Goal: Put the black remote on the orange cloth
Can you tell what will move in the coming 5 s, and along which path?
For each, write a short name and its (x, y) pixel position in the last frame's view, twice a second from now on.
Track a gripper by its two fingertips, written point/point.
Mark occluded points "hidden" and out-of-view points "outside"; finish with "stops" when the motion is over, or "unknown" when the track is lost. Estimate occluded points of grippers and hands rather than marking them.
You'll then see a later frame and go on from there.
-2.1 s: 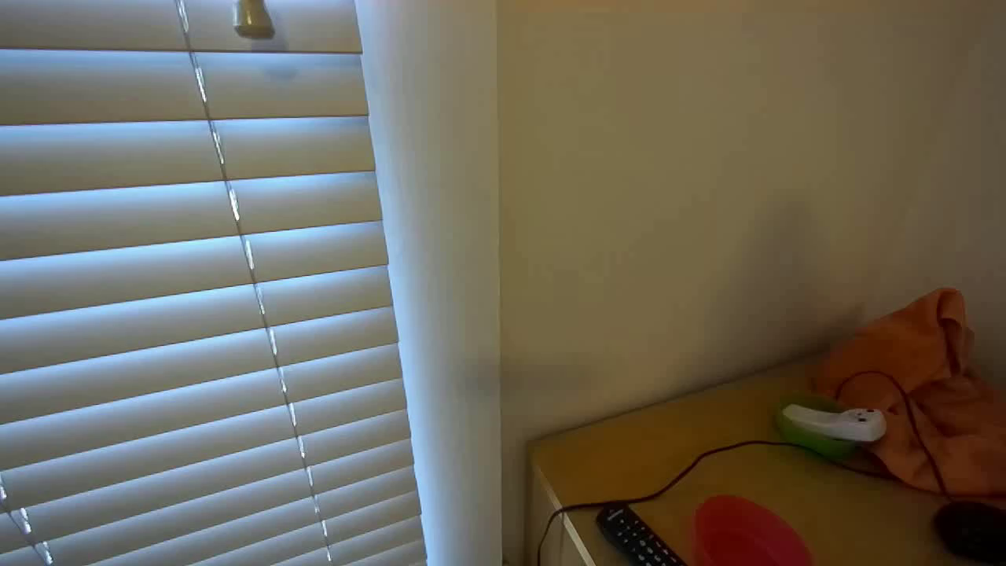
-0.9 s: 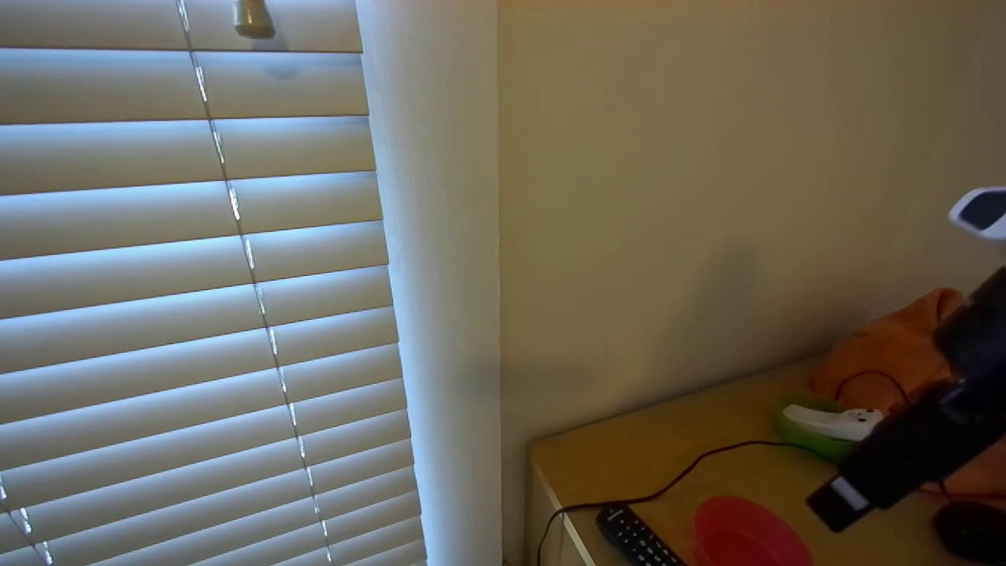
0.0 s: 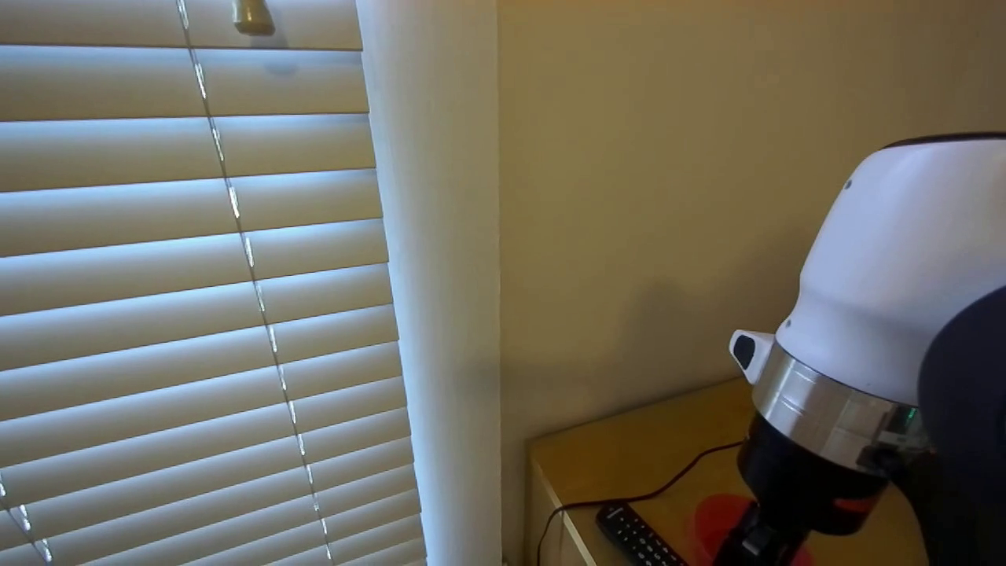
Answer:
gripper: outside (728, 548)/outside (692, 536)/outside (676, 533)/outside (673, 532)/outside (672, 535)/outside (681, 536)/outside (670, 553)/outside (662, 545)/outside (668, 543)/outside (677, 536)/outside

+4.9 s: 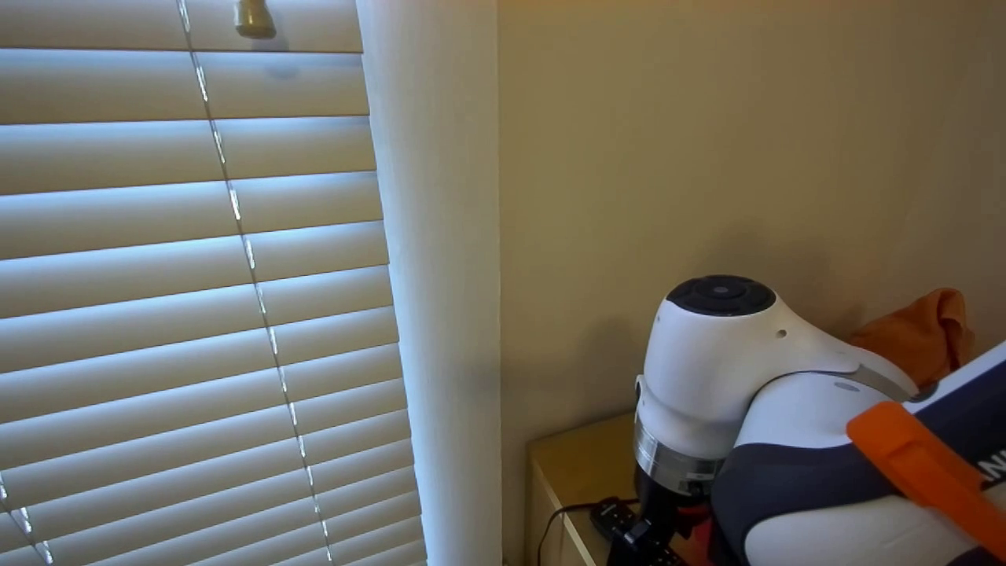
black remote: (659, 555) (657, 556) (669, 544) (714, 489) (761, 444) (808, 399) (856, 349) (896, 325) (886, 341) (902, 352) (918, 362)
gripper: (678, 533)/outside (667, 554)/outside (665, 542)/outside (701, 466)/(682, 483) (822, 394)/(796, 398) (821, 402)/(790, 402) (860, 347)/(825, 341) (931, 318)/(891, 316) (897, 351)/(861, 349) (961, 362)/(920, 360) (967, 384)/(907, 381)

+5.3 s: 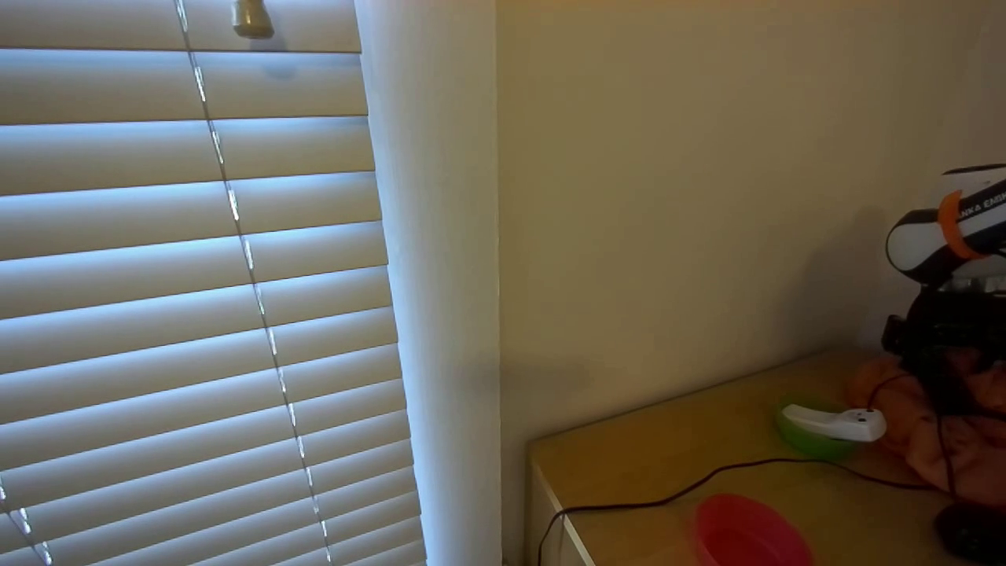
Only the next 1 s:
gripper: (980, 379)/(908, 374) outside/(935, 329) outside/(958, 293)

